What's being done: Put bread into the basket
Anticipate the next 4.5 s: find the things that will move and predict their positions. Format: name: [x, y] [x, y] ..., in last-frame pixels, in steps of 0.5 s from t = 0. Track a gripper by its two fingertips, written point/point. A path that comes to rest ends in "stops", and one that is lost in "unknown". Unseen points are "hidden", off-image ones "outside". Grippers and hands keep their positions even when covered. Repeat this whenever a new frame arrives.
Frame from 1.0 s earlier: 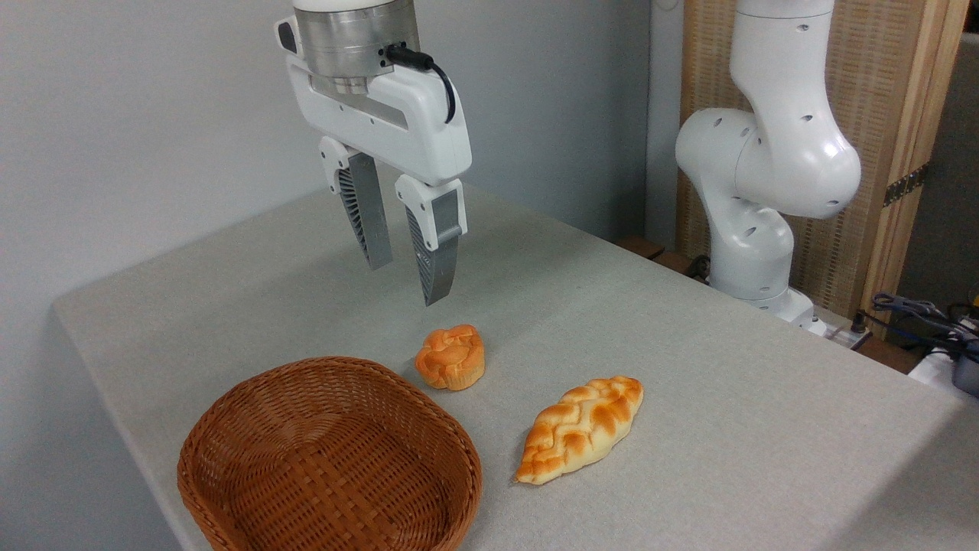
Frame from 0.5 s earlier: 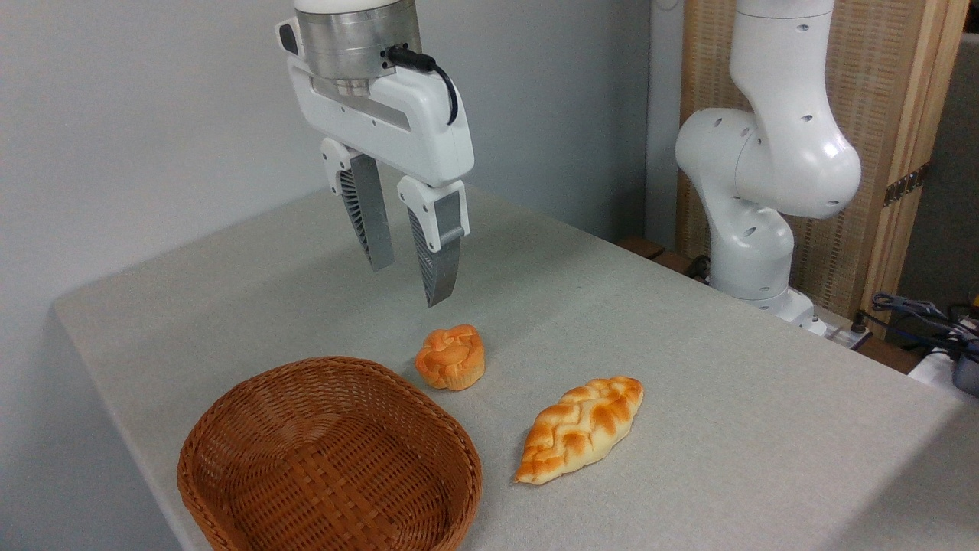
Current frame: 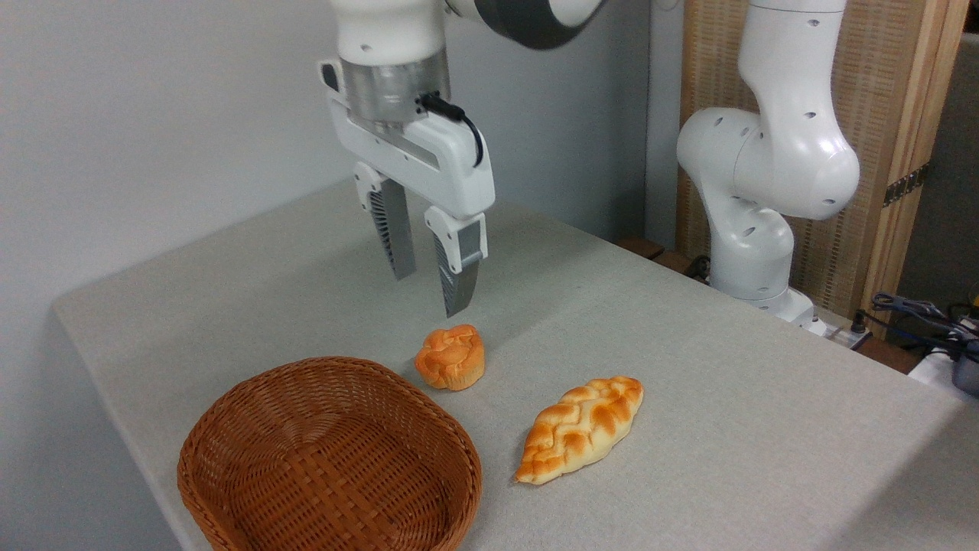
round golden bread roll: [451, 357] [451, 357] [451, 357] [440, 351] [385, 324] [318, 375] [292, 403] [290, 412] [308, 429] [331, 448]
robot gripper: [404, 275]/[457, 312] [431, 324]/[468, 364] [442, 334]/[473, 367] [439, 333]/[455, 354] [383, 302]/[400, 323] [321, 351]/[333, 373] [298, 384]/[307, 407] [294, 382]/[304, 413] [307, 332]/[334, 362] [324, 271]/[372, 298]

